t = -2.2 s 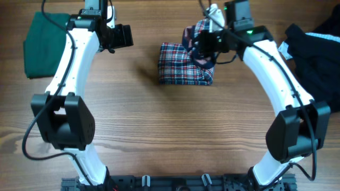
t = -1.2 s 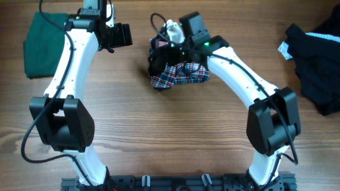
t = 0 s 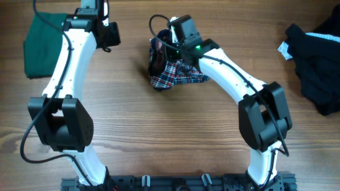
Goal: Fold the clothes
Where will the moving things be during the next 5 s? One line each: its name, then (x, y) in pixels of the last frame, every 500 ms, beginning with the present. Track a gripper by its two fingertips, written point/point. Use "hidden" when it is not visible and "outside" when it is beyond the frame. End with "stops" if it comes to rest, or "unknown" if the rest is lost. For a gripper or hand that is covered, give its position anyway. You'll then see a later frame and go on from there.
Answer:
plaid garment: (176, 62) (176, 62) (175, 61) (174, 61) (174, 60) (175, 60) (175, 59) (174, 59) (164, 58) stops
robot's left gripper: (104, 40)/(113, 39) (93, 42)/(103, 40) (92, 42)/(101, 40) (89, 42)/(98, 40) (99, 43)/(105, 41) (134, 50)/(140, 49) (158, 49)/(163, 49) (152, 50)/(152, 50) (119, 47)/(134, 45) (130, 43)/(135, 42) (142, 24)/(146, 24)
robot's right gripper: (164, 48)/(176, 46) (171, 46)/(174, 46) (157, 50)/(157, 50) (132, 55)/(143, 50) (153, 40)/(176, 37) (191, 27)/(214, 31) (200, 26)/(223, 31) (200, 26)/(223, 31) (200, 27)/(223, 32) (205, 39)/(214, 41) (187, 56)/(187, 56)

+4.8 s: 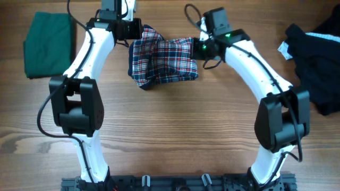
robot's left gripper: (139, 29)/(143, 29) (149, 27)/(149, 27) (151, 38)/(151, 38) (145, 36)/(145, 36) (125, 34)/(125, 34) (129, 37)/(131, 36) (137, 36)/(147, 38) (136, 45)/(148, 47) (143, 44)/(143, 44) (129, 38)/(129, 38) (116, 42)/(135, 44)
robot's right gripper: (192, 53)/(192, 53) (182, 56)/(183, 56) (182, 61)/(182, 61) (182, 67)/(183, 67) (192, 74)/(192, 74) (195, 67)/(195, 67) stops

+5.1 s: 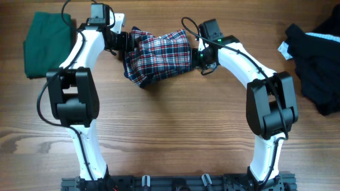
robot's left gripper: (115, 43)/(135, 45) (147, 34)/(147, 34) (159, 59)/(159, 59) (155, 68)/(155, 68) (151, 62)/(167, 65) (149, 55)/(168, 55) (140, 46)/(141, 46) (168, 51)/(168, 51) (167, 60)/(167, 60) (167, 46)/(167, 46) (164, 45)/(164, 45)
robot's right gripper: (193, 63)/(193, 63) (196, 53)/(196, 53) (205, 48)/(205, 48) (205, 48)/(205, 48) (194, 43)/(205, 45) (187, 43)/(201, 45) (198, 46)/(200, 47) (217, 32)/(217, 33) (211, 39)/(211, 39) (193, 53)/(193, 53) (192, 61)/(192, 61)

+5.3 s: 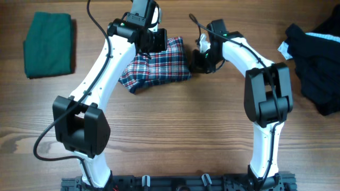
plaid garment: (154, 63) (143, 61) (136, 61) (131, 61) (128, 61) (130, 61) (134, 59) (145, 53) (152, 50) stops
robot's left gripper: (161, 44)/(161, 44) (123, 35)/(123, 35) (78, 38)/(78, 38) (76, 36)/(76, 36) (123, 47)/(123, 47) (129, 59)/(129, 59) (131, 56)/(131, 56) (150, 49)/(150, 49) (155, 38)/(155, 38) (146, 44)/(157, 44) (157, 62)/(161, 60)
robot's right gripper: (188, 71)/(189, 71) (173, 88)/(173, 88) (149, 97)/(149, 97) (134, 81)/(134, 81) (187, 37)/(190, 37) (203, 36)/(207, 37) (210, 34)/(215, 35) (210, 34)/(215, 35) (222, 32)/(227, 33) (223, 30)/(231, 33) (220, 34)/(231, 37)

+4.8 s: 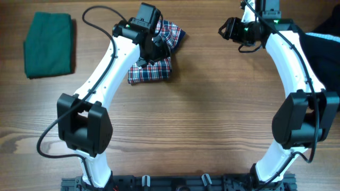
plaid garment: (152, 50) (152, 50) (151, 49) (148, 46) (141, 46) (139, 46) (139, 46) (139, 46) (142, 47) (148, 44) (129, 25)
robot's left gripper: (149, 61)/(166, 54) (158, 66)/(158, 66) (154, 70)/(154, 70) (123, 70)/(123, 70) (110, 60)/(110, 60) (101, 42)/(122, 38) (94, 50)/(111, 40) (101, 52)/(116, 43) (114, 46)/(127, 41) (128, 45)/(129, 44) (120, 9)/(120, 8)

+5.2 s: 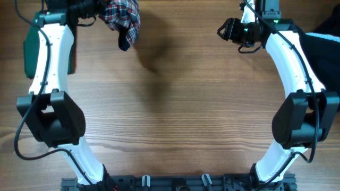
plaid garment: (121, 17) (116, 17) (66, 16) (43, 7) (44, 3) (49, 1) (56, 14) (54, 24) (55, 32) (56, 37) (57, 41)
robot's left gripper: outside outside outside outside outside outside (33, 13)/(33, 11) (29, 22)/(28, 18) (33, 50)/(30, 34) (19, 74)/(22, 67) (33, 55)/(33, 55)
robot's right gripper: (219, 32)/(231, 37) (218, 35)/(231, 40) (217, 36)/(231, 40) (213, 36)/(227, 41) (209, 41)/(223, 46) (208, 43)/(223, 48) (207, 42)/(223, 48) (207, 40)/(223, 45) (206, 39)/(222, 44) (206, 39)/(222, 44) (195, 39)/(212, 42)

